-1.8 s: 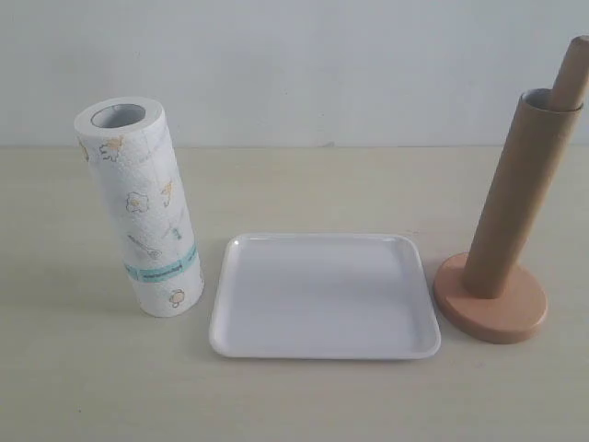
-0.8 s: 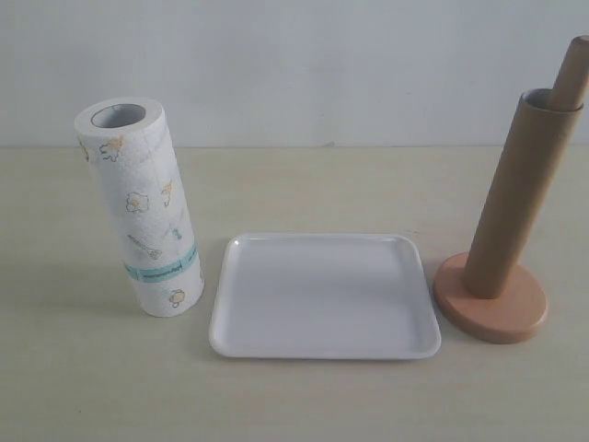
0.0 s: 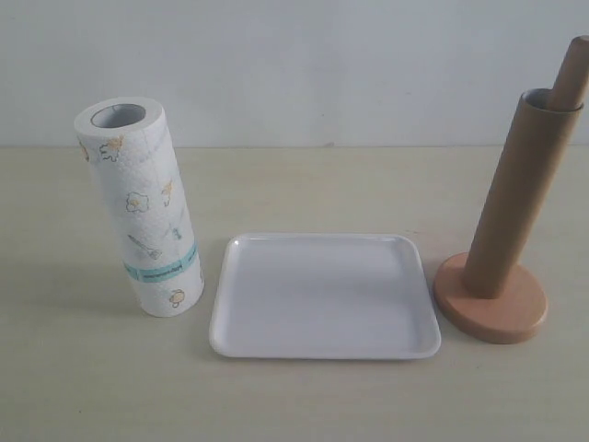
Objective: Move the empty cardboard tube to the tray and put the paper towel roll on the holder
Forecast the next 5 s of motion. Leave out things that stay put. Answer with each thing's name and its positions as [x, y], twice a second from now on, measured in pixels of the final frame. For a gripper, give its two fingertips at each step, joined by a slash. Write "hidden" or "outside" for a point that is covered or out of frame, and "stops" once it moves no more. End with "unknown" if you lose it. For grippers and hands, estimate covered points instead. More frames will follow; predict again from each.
brown cardboard tube: [519, 192] [519, 192] [519, 192] [519, 192] [519, 192] [519, 192] [519, 192] [528, 168] [551, 107] [572, 47] [576, 17]
robot's right gripper: outside [587, 242]/[587, 242] [550, 180]/outside [535, 161]/outside [493, 177]/[579, 178] [482, 196]/[564, 195] [484, 197]/[535, 196] [486, 190]/[538, 186] [543, 88]/outside outside outside

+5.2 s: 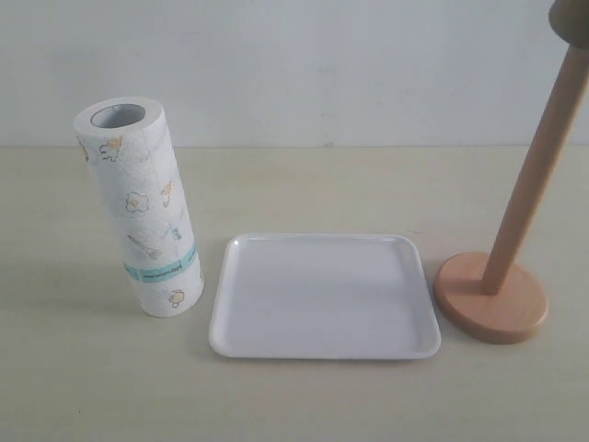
brown cardboard tube: [574, 13] [532, 23] [354, 110] [338, 219] [337, 268] [325, 291] [328, 282] stops
robot's right gripper: outside outside [330, 136]/[374, 86] [319, 246]/[338, 195] [327, 295]/[331, 244] [316, 312]/[313, 262] [315, 304]/[317, 255] [321, 308]/[322, 261] [319, 306]/[320, 259] [322, 309]/[323, 256] [331, 309]/[331, 255]

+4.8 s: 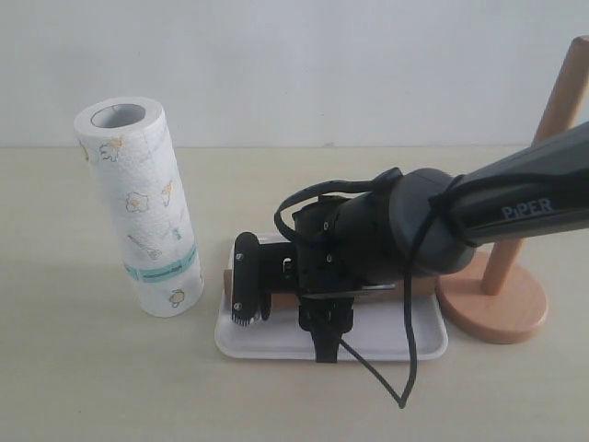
brown cardboard tube: [329, 283] [329, 283] [331, 289] [333, 302] [336, 309] stops
robot's right gripper: [322, 309]/[323, 255] [331, 284]/[336, 230] [349, 234]/[370, 178] [438, 187]/[438, 187] [568, 126]/[569, 126] outside outside outside outside outside outside

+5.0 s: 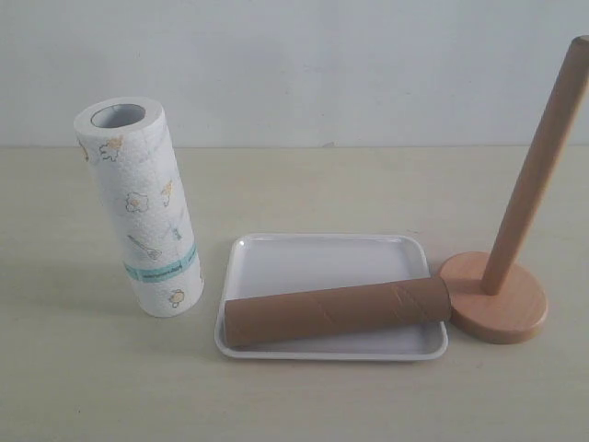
robot's left gripper: outside outside outside outside outside outside outside [6, 154]/[10, 155] [47, 200]/[119, 223] [95, 179]/[168, 202] [123, 172]/[190, 196]

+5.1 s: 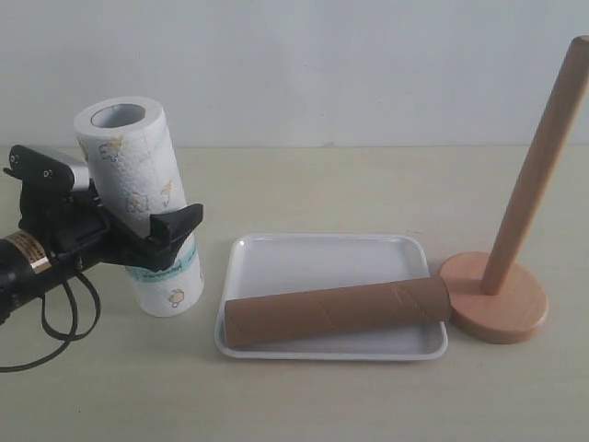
printed white paper towel roll: [144, 206] [144, 206] [147, 203] [142, 168] [131, 108] [172, 74] [225, 46] [467, 23] [558, 11] [567, 13] [568, 18]
robot's left gripper: [124, 170]/[192, 194] [127, 159]/[190, 180] [134, 160]/[184, 177] [133, 158]/[184, 173] [113, 51]/[164, 62] outside outside outside stops

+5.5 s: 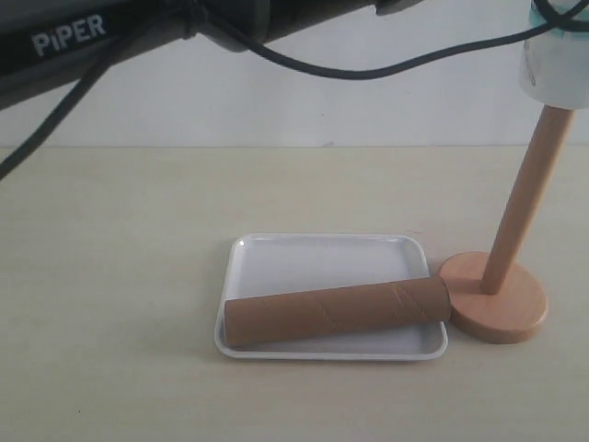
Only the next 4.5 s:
brown cardboard tube: [337, 311] [337, 311] [337, 311] [337, 311] [337, 311] [337, 311] [336, 311] [333, 311] [327, 310] [325, 310]
printed white paper towel roll: [571, 23] [565, 55] [559, 87] [554, 117] [550, 146] [535, 165] [530, 182] [524, 183] [519, 185] [518, 188]
white rectangular tray: [331, 297] [331, 297] [331, 297] [331, 297] [331, 297] [331, 297] [329, 297] [326, 297] [320, 297] [318, 296]
robot's left gripper: outside outside outside [560, 49]/outside [558, 95]/outside [537, 116]/outside [530, 137]/outside [511, 140]/[580, 168] [516, 139]/[585, 165] [516, 138]/[587, 164]

